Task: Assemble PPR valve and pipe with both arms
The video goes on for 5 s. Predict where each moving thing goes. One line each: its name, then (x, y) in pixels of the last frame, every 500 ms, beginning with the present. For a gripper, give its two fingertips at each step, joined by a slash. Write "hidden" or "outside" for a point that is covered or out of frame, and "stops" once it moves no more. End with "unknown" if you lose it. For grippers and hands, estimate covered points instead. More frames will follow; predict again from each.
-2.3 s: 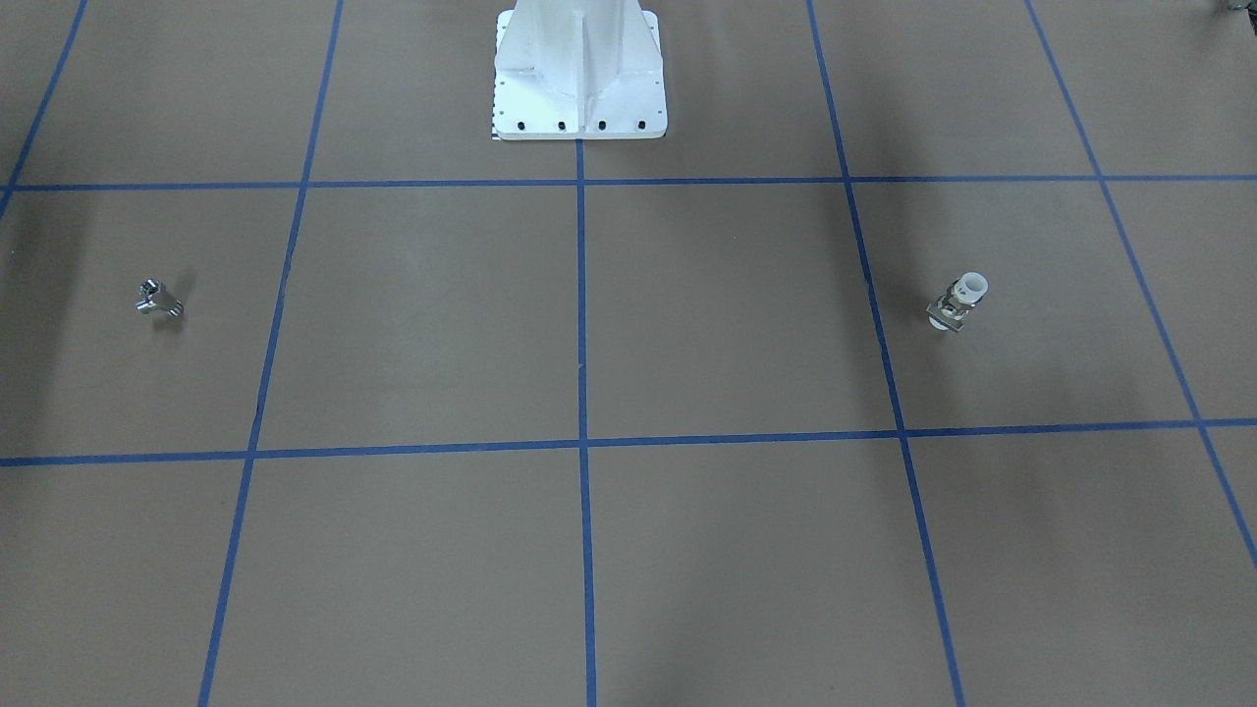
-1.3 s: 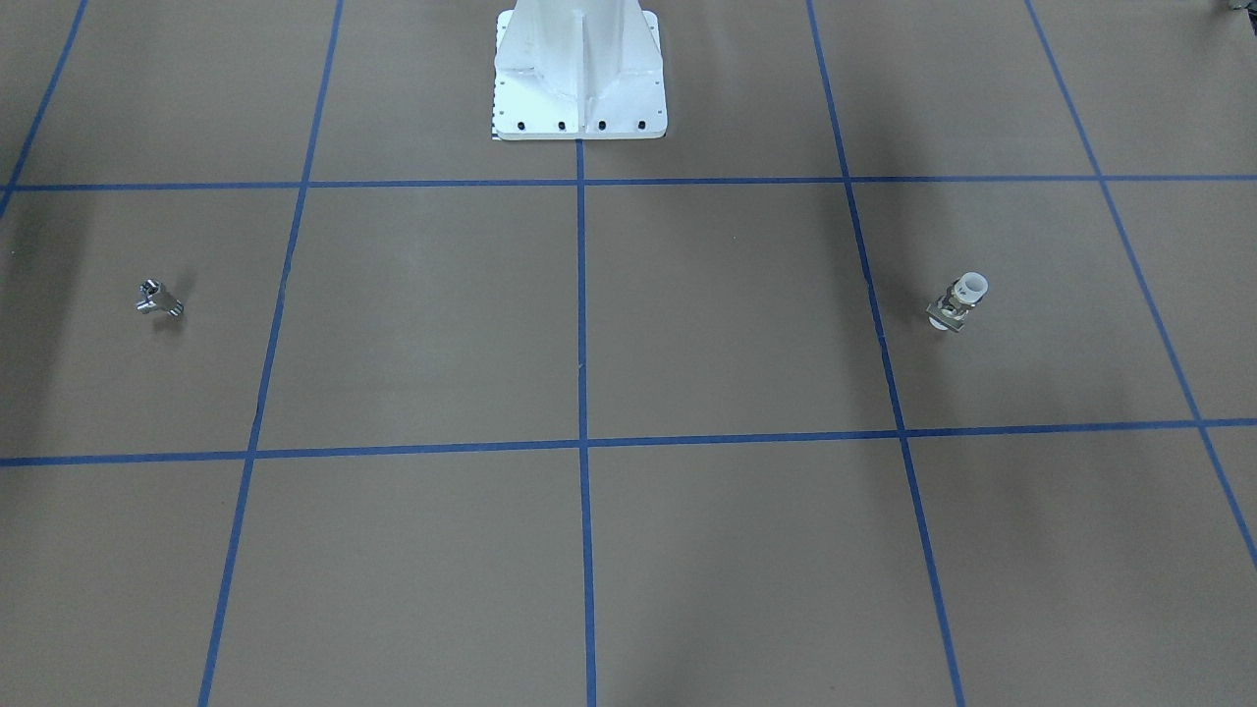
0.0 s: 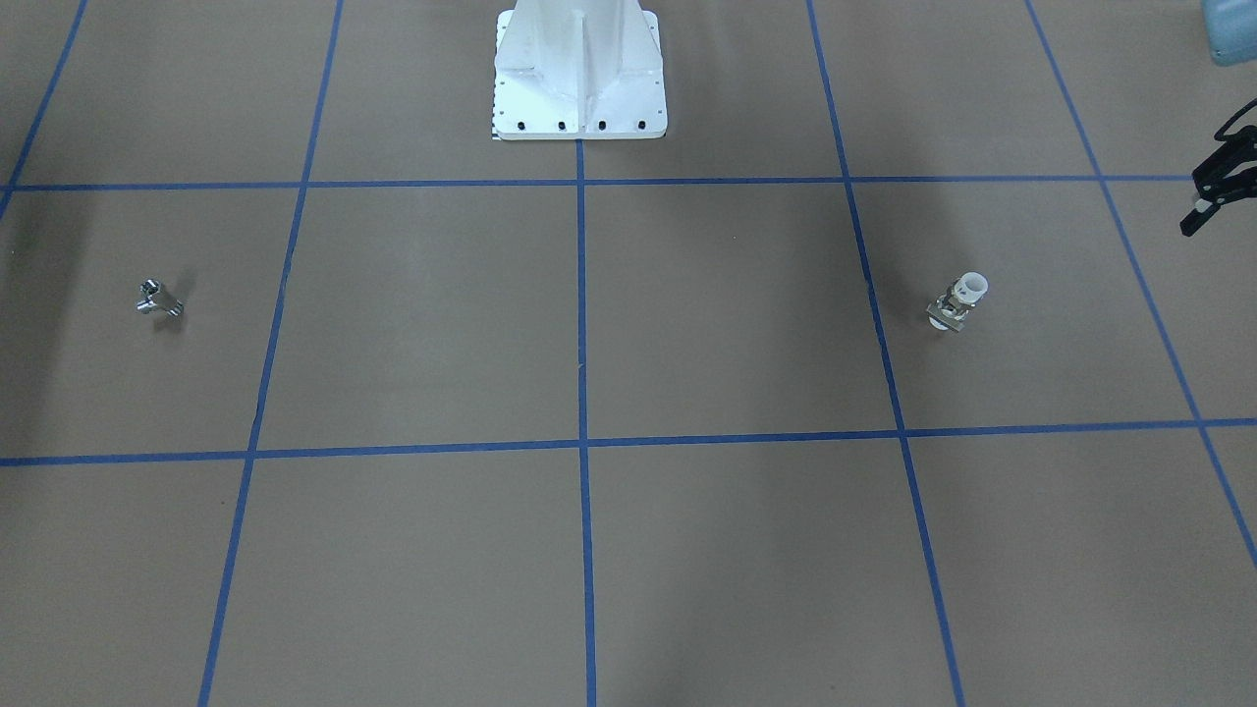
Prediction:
white PPR valve: (956, 302) (956, 302) (956, 302) (957, 302) (959, 302) (956, 298) (907, 291) (778, 294) (648, 296) (597, 315) (571, 337)
robot's left gripper: outside/(1190, 233) (1159, 279)/(1083, 246) (1027, 274)/(963, 246) (1001, 294)/(937, 274) (994, 310)/(934, 294) (975, 307)/(942, 298) (946, 299)/(914, 290) (823, 293)/(790, 291) (669, 285)/(636, 289) (592, 315)/(560, 321) (595, 331)/(562, 335)

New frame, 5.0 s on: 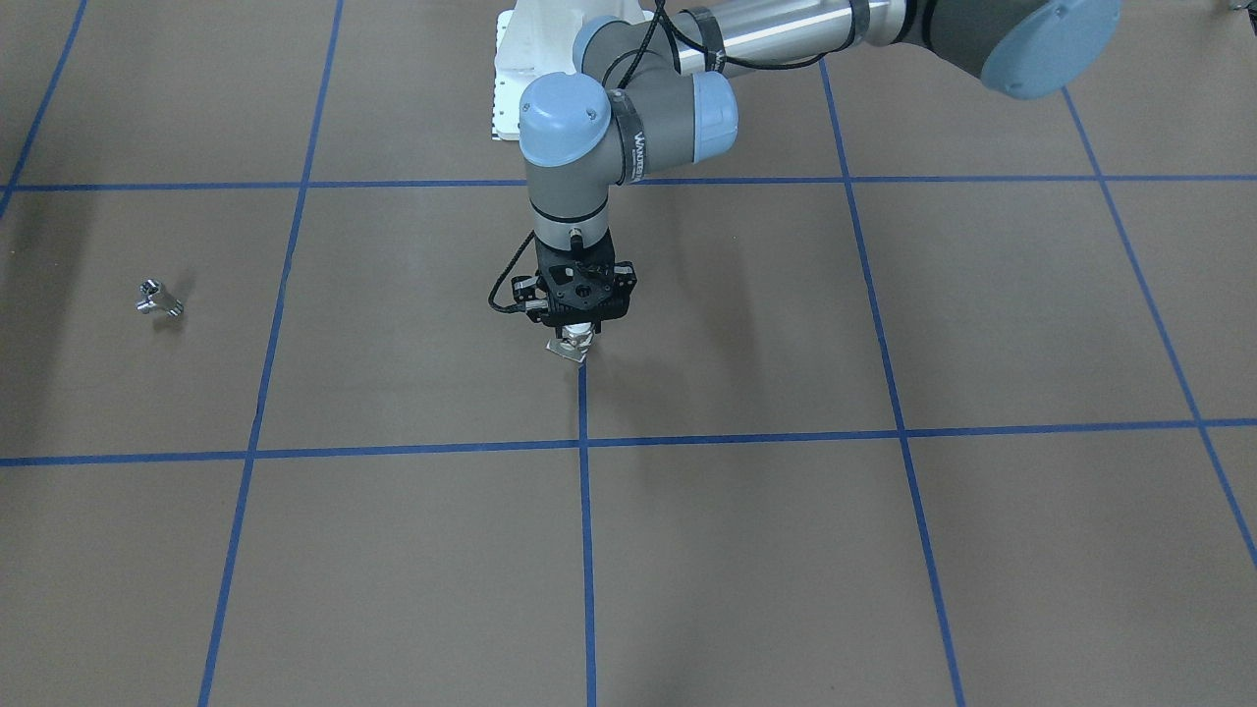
robot's left gripper: (595, 331)/(562, 335) (604, 325)/(547, 328) (659, 301)/(582, 295) (868, 304)/(786, 282) (1211, 317)/(1114, 287) outside outside outside stops
robot's right gripper: outside outside outside outside outside outside (93, 275)/(13, 276) (154, 295)/(82, 295) (169, 300)/(110, 300) (179, 295)/(135, 296) (177, 293)/(141, 294)

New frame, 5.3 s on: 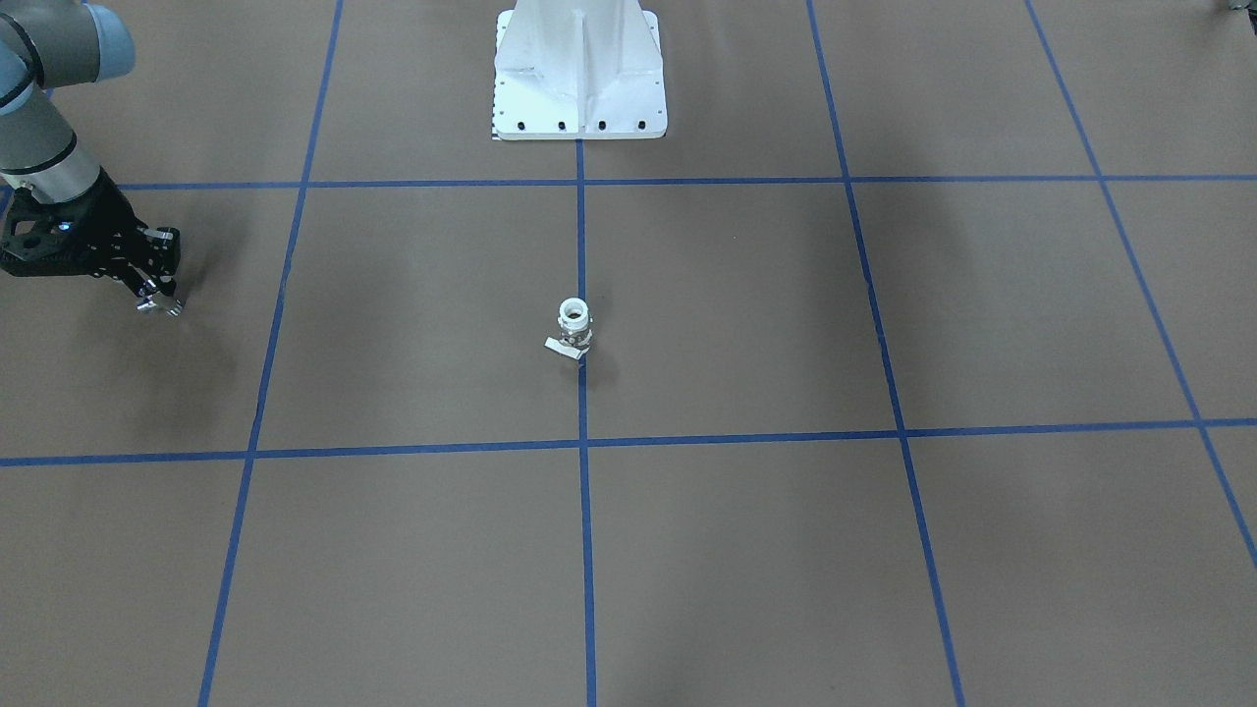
small chrome pipe fitting: (159, 298) (174, 303) (188, 307) (271, 303) (362, 297) (442, 292) (521, 287) (565, 286) (568, 289) stops
robot's right gripper: (175, 293)/(143, 294) (175, 293)/(154, 294) (190, 296)/(169, 298) (272, 302)/(249, 302) (420, 276)/(397, 273) (533, 275)/(512, 267) (574, 286)/(555, 277) (580, 287)/(560, 278) (580, 288)/(561, 279) (584, 296)/(565, 288) (582, 299)/(563, 290)

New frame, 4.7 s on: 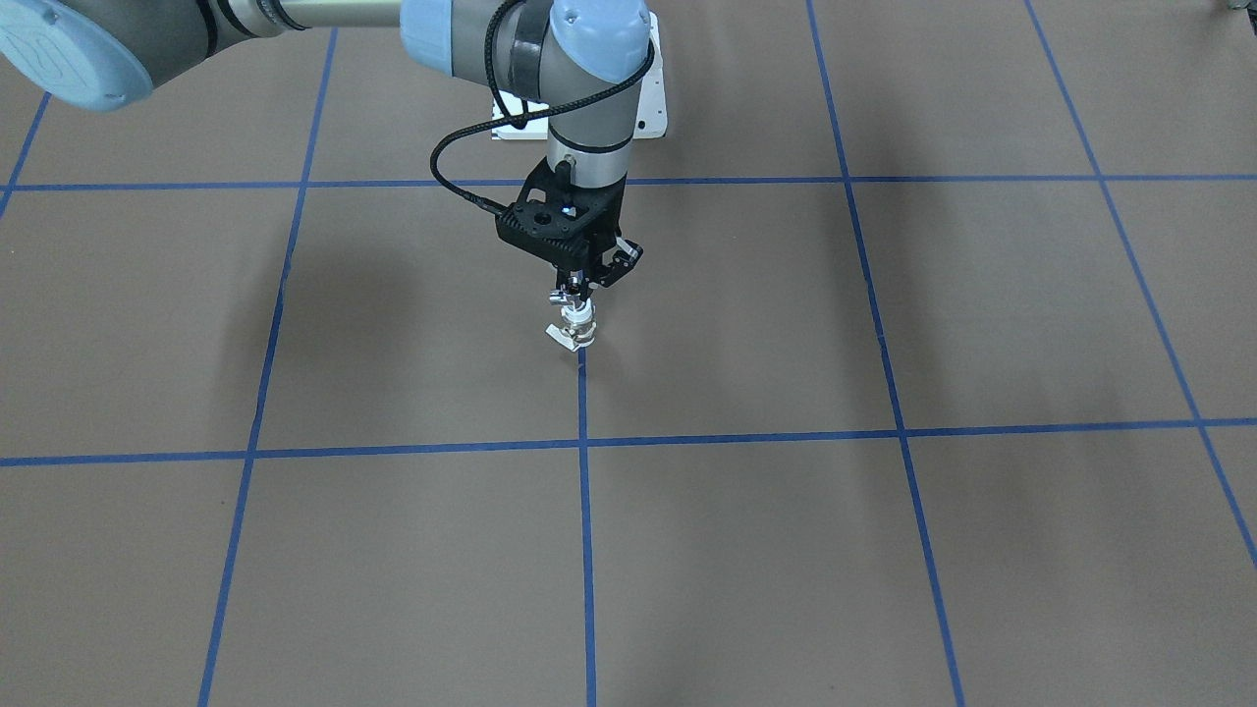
robot's right gripper: (583, 298)/(565, 289) (588, 300)/(558, 287) (611, 300)/(543, 272) (574, 326)/(498, 299) (359, 394)/(264, 375) (8, 412)/outside outside outside outside outside outside

